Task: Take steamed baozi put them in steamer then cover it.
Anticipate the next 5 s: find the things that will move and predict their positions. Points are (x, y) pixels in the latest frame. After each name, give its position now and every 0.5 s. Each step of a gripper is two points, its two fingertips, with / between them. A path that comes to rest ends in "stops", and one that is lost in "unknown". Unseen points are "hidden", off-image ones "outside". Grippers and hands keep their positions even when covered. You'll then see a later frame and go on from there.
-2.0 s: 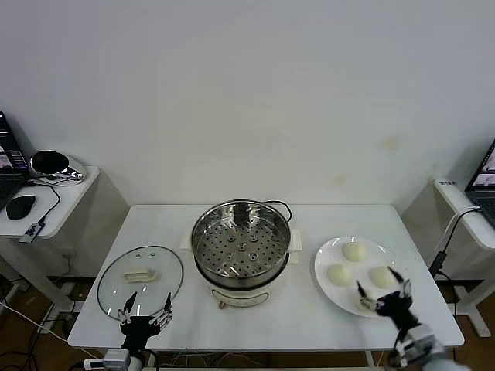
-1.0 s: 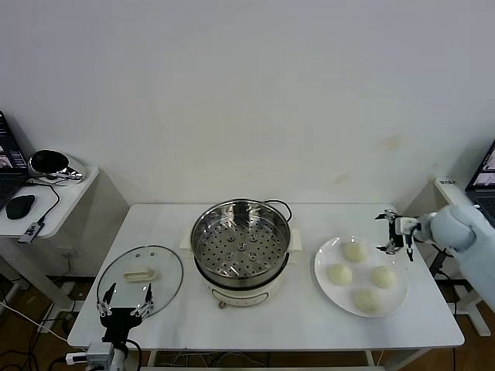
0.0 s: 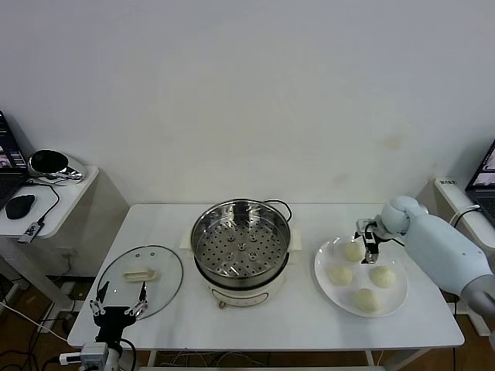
white baozi: (354, 251) (353, 249) (351, 247) (347, 224) (298, 195) (266, 201) (240, 217) (239, 222) stops
robot's left gripper: (106, 264)/(142, 265) (107, 264)/(143, 265) (107, 264)/(143, 265) (109, 261)/(145, 263) (106, 258)/(142, 260) (98, 256)/(135, 257) (96, 255)/(134, 256) (94, 255)/(132, 255) (92, 253)/(130, 253) (94, 248)/(133, 249) (92, 248)/(131, 249)
robot's right gripper: (355, 229)/(360, 253) (351, 230)/(355, 249) (352, 229)/(356, 244) (340, 196)/(345, 213) (272, 174)/(283, 191) (226, 195)/(243, 206) (226, 209)/(244, 214) (227, 209)/(252, 215) (242, 185)/(267, 201) (322, 196)/(338, 223) (353, 229)/(363, 258)

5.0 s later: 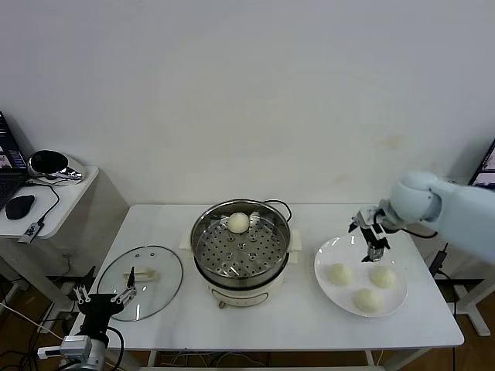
white baozi: (340, 274) (340, 274) (339, 274) (339, 273) (317, 244) (289, 209) (244, 209) (219, 232) (213, 241) stops
robot's left gripper: (92, 248)/(131, 249) (85, 250)/(125, 250) (83, 250)/(123, 250) (83, 250)/(123, 250) (85, 247)/(125, 248) (88, 242)/(127, 242) (85, 243)/(125, 243) (84, 244)/(124, 243) (83, 243)/(124, 242) (90, 240)/(130, 241) (95, 243)/(134, 244)
robot's right gripper: (353, 229)/(363, 258) (346, 244)/(354, 271) (336, 250)/(344, 276) (337, 254)/(342, 274) (338, 223)/(343, 243) (289, 175)/(293, 197) (231, 198)/(233, 219) (214, 219)/(215, 240) (214, 213)/(215, 241) (267, 201)/(273, 229) (343, 228)/(353, 258)

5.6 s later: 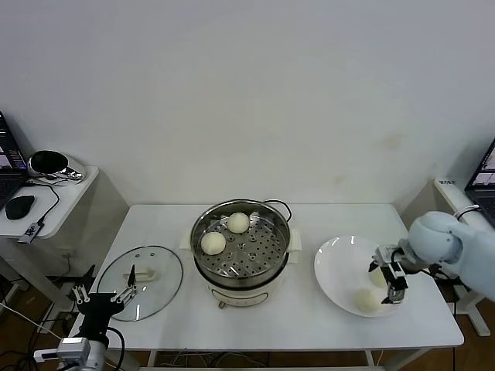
white baozi: (367, 301) (367, 301) (367, 299) (366, 286) (343, 238) (278, 217) (240, 247) (238, 263) stops
robot's left gripper: (92, 247)/(132, 248) (90, 248)/(130, 248) (89, 249)/(129, 249) (90, 247)/(130, 247) (90, 245)/(130, 245) (85, 245)/(126, 245) (81, 246)/(122, 245) (81, 246)/(122, 245) (82, 244)/(123, 244) (86, 241)/(127, 241) (86, 242)/(127, 243)
robot's right gripper: (372, 267)/(383, 298) (368, 275)/(378, 304) (367, 279)/(375, 302) (367, 264)/(373, 284) (336, 203)/(342, 222) (261, 201)/(273, 219) (229, 237)/(248, 249) (230, 252)/(250, 259) (232, 233)/(261, 246) (298, 196)/(316, 223) (363, 222)/(375, 251)

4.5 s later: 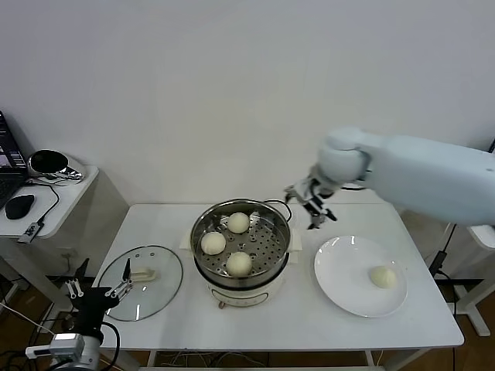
white baozi: (383, 277) (383, 277) (383, 277) (383, 277) (376, 267) (360, 244) (344, 221) (291, 215) (260, 226) (260, 238) (260, 242)
robot's left gripper: (86, 241)/(127, 241) (86, 242)/(127, 243) (82, 246)/(124, 246) (81, 245)/(123, 246) (80, 245)/(122, 246) (82, 245)/(123, 246) (92, 246)/(132, 247) (94, 247)/(133, 248) (90, 247)/(130, 247) stops
robot's right gripper: (298, 196)/(316, 223) (363, 222)/(375, 251) (388, 246)/(399, 274) (383, 253)/(393, 280) (380, 256)/(388, 278) (382, 244)/(388, 263) (345, 201)/(351, 222) (279, 194)/(282, 215) (259, 209)/(261, 229) (260, 221)/(261, 241) (262, 207)/(264, 235)

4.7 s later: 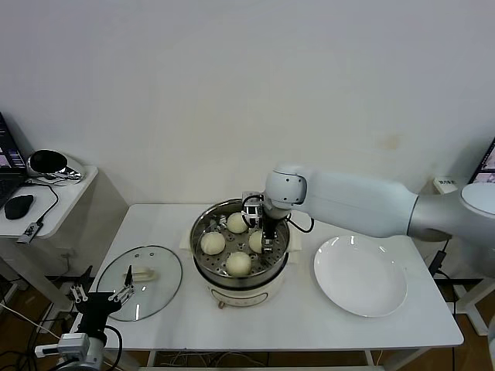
robot's left gripper: (89, 248)/(129, 248) (88, 248)/(127, 248) (91, 249)/(130, 249) (94, 252)/(133, 254) (84, 267)/(114, 282) (113, 266)/(125, 286) (124, 248)/(132, 267) (131, 238)/(137, 257) (131, 233)/(137, 252) (134, 236)/(137, 248) (131, 243)/(132, 245)
robot's right gripper: (260, 218)/(262, 243) (267, 201)/(268, 230) (277, 171)/(264, 201) (324, 194)/(297, 213) (400, 235)/(364, 241) (451, 258)/(408, 254) (471, 269)/(425, 262) (472, 273)/(427, 266) (472, 276)/(426, 269) (472, 278)/(426, 270) (468, 276)/(422, 269)

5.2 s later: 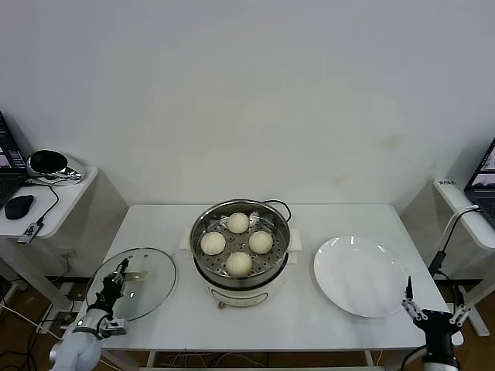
glass lid with cream handle: (131, 284) (101, 271) (124, 246) (178, 237) (219, 236) (236, 240) (241, 240) stops
robot's left gripper: (127, 242)/(128, 244) (95, 227)/(96, 229) (112, 197)/(113, 200) (171, 186)/(172, 189) (214, 186)/(215, 188) (233, 191)/(234, 193) (238, 193)/(238, 195) (236, 194)/(237, 197) (233, 194)/(237, 210) (202, 207)/(226, 229) (147, 265)/(184, 271)
robot's right gripper: (463, 275)/(417, 269) (452, 270)/(408, 265) (443, 269)/(401, 265) (434, 268)/(393, 265) (428, 272)/(388, 270) (424, 273)/(385, 271) (422, 274)/(383, 272) (421, 273)/(382, 272) (418, 273)/(379, 271) (411, 273)/(373, 273) (387, 282)/(353, 286)

